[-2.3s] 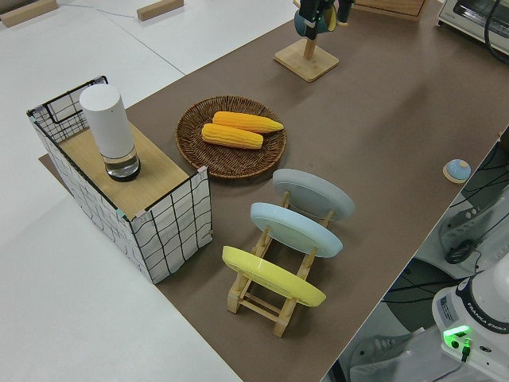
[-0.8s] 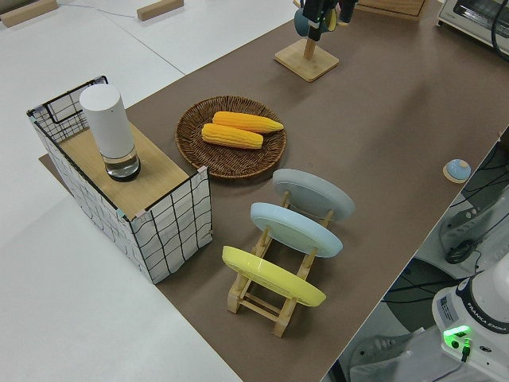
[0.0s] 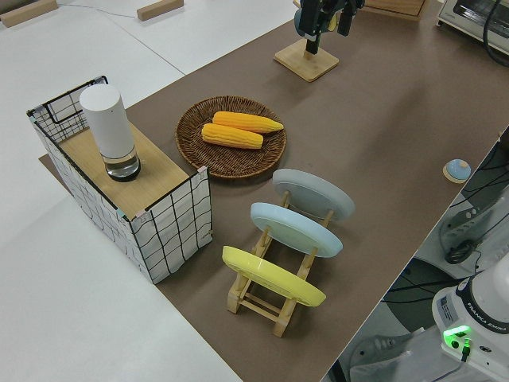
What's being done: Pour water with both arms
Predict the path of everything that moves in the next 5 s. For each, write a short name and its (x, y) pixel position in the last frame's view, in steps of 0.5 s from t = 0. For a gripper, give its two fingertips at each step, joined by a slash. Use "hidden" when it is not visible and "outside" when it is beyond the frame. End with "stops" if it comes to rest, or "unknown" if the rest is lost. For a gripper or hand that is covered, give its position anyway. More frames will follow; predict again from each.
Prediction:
robot's left gripper: (341, 36)/(312, 52) (307, 70)/(272, 88) (258, 120)/(213, 140) (213, 134)/(166, 158) (169, 137)/(122, 166) (151, 131)/(106, 160) (135, 125)/(91, 153) (130, 125)/(89, 154) (131, 123)/(91, 151) (123, 131)/(95, 150) (120, 127)/(93, 147)
robot's right gripper: outside outside outside/(382, 1) outside/(361, 5) outside outside/(341, 2) outside outside outside outside outside

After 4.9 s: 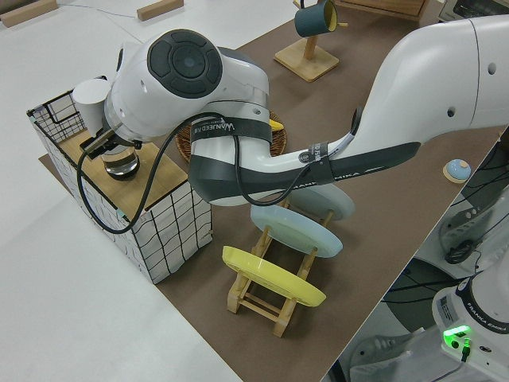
white and clear water bottle: (107, 128) (104, 107) (101, 86) (130, 76) (163, 68) (200, 67) (240, 73) (279, 80) (305, 82) (322, 81) (325, 81)
pink mug: hidden hidden hidden hidden hidden (394, 38) (384, 60) (374, 83) (363, 97) (353, 106) (348, 107)
robot's left gripper: (122, 129)/(94, 149) (112, 110)/(84, 131) (117, 89)/(88, 110) (137, 71)/(110, 93) (174, 69)/(150, 91) (212, 68)/(193, 91) (255, 75)/(241, 96) (289, 82)/(276, 100) (313, 91)/(302, 108) (324, 86)/(314, 102) (325, 87)/(315, 103)
robot's right gripper: outside outside outside outside (398, 5)/(398, 6) (403, 30)/(402, 31) (404, 55)/(403, 56) (395, 78)/(394, 79) (378, 87)/(376, 88) (370, 101)/(369, 101) (366, 101)/(351, 101)

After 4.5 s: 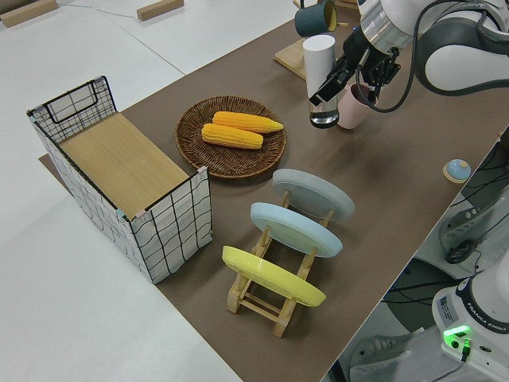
white and clear water bottle: (321, 81) (325, 81) (329, 81) (347, 85) (367, 90) (384, 95) (385, 101) (386, 105) (383, 103) (380, 102) (378, 102)
robot's left gripper: (324, 86)/(314, 102) (325, 87)/(315, 103) (329, 87)/(319, 102) (350, 89)/(339, 103) (371, 94)/(360, 107) (388, 99)/(376, 111) (391, 104)/(380, 116) (389, 109)/(378, 121) (387, 104)/(376, 116) (384, 106)/(373, 117) (382, 105)/(371, 116)
robot's right gripper: (370, 100)/(369, 100) (366, 102)/(352, 101) (385, 71)/(363, 70) outside outside outside outside outside stops

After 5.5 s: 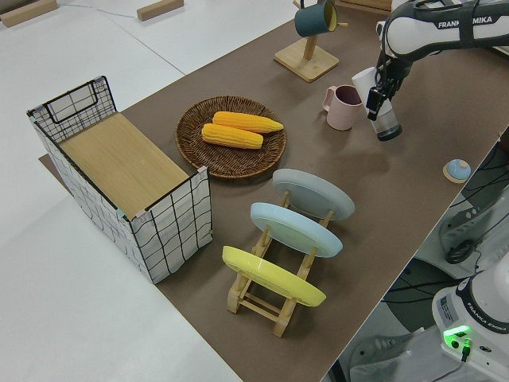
white and clear water bottle: (377, 104) (379, 104) (381, 104) (383, 104) (383, 104) (384, 104) (385, 101) (385, 98) (382, 101) (382, 100) (385, 98)
robot's left gripper: (383, 109)/(372, 120) (387, 108)/(376, 118) (387, 108)/(376, 118) (389, 107)/(378, 118) (391, 109)/(380, 119) (391, 107)/(380, 118) (394, 109)/(383, 119) (393, 103)/(382, 113) stops

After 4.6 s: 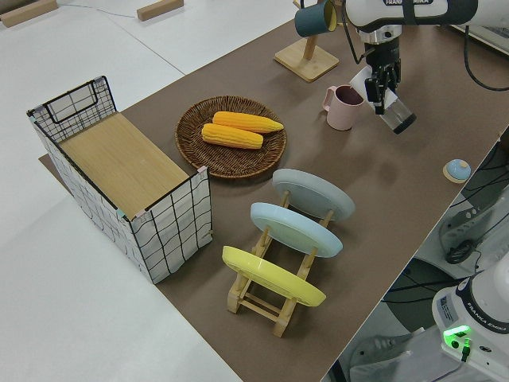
white and clear water bottle: (382, 99) (386, 97) (387, 97) (379, 97) (368, 98) (316, 85) (257, 70) (201, 64) (155, 91) (118, 115) (117, 126)
robot's left gripper: (390, 104)/(380, 114) (392, 102)/(383, 112) (393, 103)/(384, 113) (394, 105)/(386, 116) (375, 102)/(369, 113) (319, 95)/(314, 110) (254, 74)/(246, 91) (206, 66)/(190, 85) (150, 91)/(124, 113) (129, 115)/(103, 136) (127, 122)/(100, 142)

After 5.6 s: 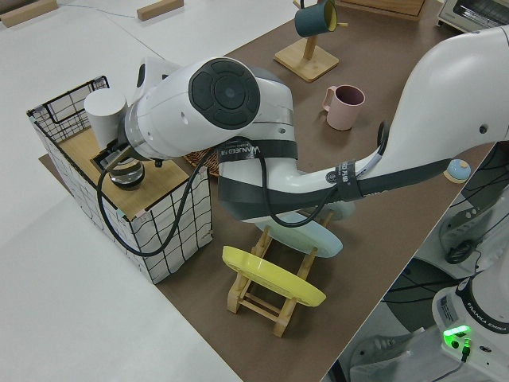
robot's left gripper: (129, 138)/(101, 158) (130, 140)/(103, 160) (135, 133)/(95, 162) (139, 135)/(99, 163) (156, 146)/(114, 177) (199, 131)/(161, 167) (250, 84)/(222, 114) (276, 66)/(248, 91) (300, 45)/(272, 65) (325, 34)/(299, 50) (327, 33)/(302, 51)

